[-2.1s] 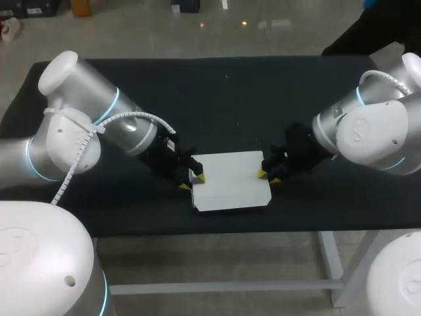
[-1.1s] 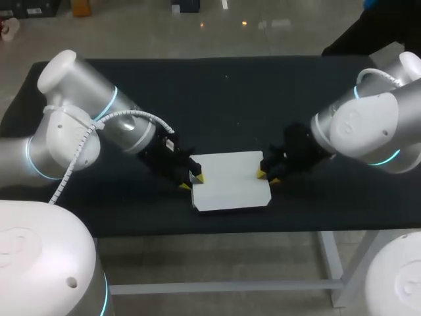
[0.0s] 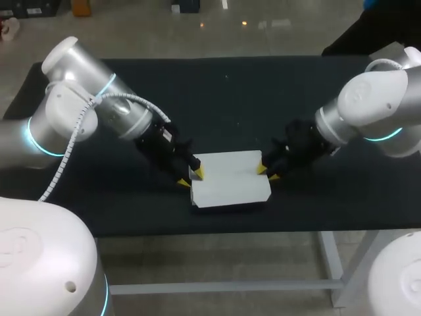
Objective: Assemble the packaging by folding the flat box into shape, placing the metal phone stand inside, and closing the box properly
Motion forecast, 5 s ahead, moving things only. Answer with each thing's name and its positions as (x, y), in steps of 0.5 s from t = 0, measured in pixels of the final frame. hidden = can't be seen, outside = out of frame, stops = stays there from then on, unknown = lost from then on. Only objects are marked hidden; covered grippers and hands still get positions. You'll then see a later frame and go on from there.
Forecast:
white cardboard box: (230, 179) (230, 177) (230, 175) (230, 173) stops
robot's left gripper: (194, 177) (193, 173) (193, 170) (193, 168) (193, 166) (193, 165) (192, 165) stops
robot's right gripper: (265, 174) (265, 172) (265, 170) (265, 167) (266, 165) stops

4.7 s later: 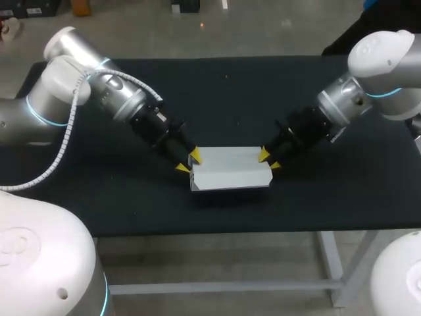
robot's left gripper: (192, 163) (190, 163) (191, 162) (191, 162) (192, 163) (192, 160) (193, 157) (193, 156) (193, 153) stops
robot's right gripper: (267, 163) (268, 163) (269, 161) (268, 161) (268, 159) (268, 156) (267, 154) (267, 152) (266, 150) (266, 148) (264, 146)

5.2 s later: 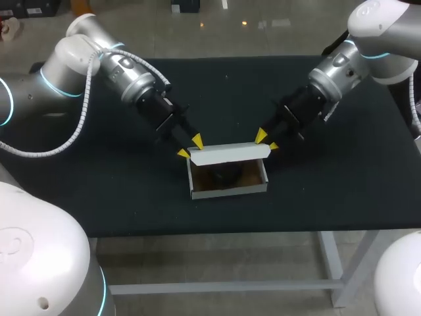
robot's left gripper: (193, 150) (194, 148) (194, 148) (194, 147) (194, 150) (194, 154) (193, 155) (193, 154) (191, 156) (185, 151) (186, 135)
robot's right gripper: (264, 145) (263, 144) (262, 144) (262, 144) (262, 146) (262, 151) (262, 153) stops

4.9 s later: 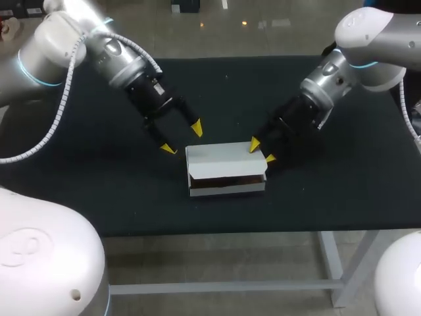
robot's left gripper: (184, 140) (195, 126) (202, 129) (206, 138) (210, 148) (213, 155) (211, 158) (210, 160) (210, 159) (212, 160) (214, 159)

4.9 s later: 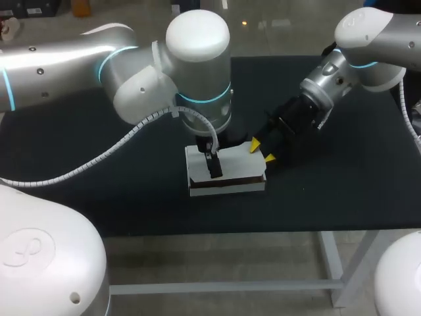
robot's left gripper: (213, 160) (216, 159) (218, 159) (219, 161) (219, 163) (219, 165) (219, 168) (219, 172) (219, 174) stops

